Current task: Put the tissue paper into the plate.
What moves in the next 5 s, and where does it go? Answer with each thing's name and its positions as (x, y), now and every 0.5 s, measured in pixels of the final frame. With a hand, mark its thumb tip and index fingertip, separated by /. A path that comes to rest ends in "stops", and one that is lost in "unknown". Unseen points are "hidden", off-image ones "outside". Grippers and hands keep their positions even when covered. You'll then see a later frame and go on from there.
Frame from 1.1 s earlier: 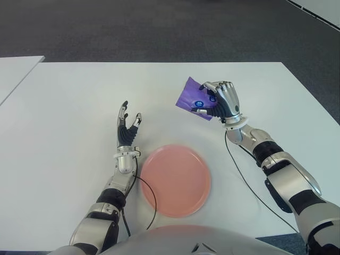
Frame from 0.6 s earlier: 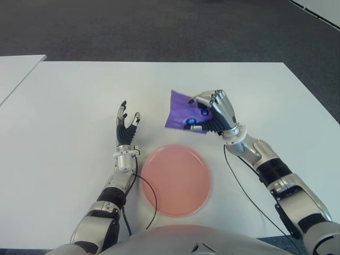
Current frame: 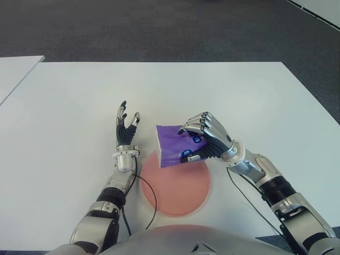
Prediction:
purple tissue pack: (182, 146) (173, 161) (176, 169) (180, 171) stops
right robot hand: (181, 160)/(179, 133) (176, 175)/(170, 147) (176, 181)/(168, 154) (175, 181)/(167, 153) (173, 179)/(165, 152) (184, 185)/(160, 150) (187, 149)/(170, 99) (191, 114)/(184, 55) (203, 84)/(212, 42) (203, 92)/(214, 63) (202, 109)/(209, 90)

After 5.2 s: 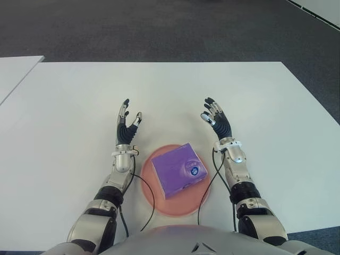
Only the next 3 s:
right robot hand: (202, 115)/(208, 98) (200, 118)/(207, 102) (198, 120)/(206, 104) (197, 122)/(206, 106) (200, 121)/(210, 106) (206, 119)/(218, 105) (209, 118)/(222, 104)

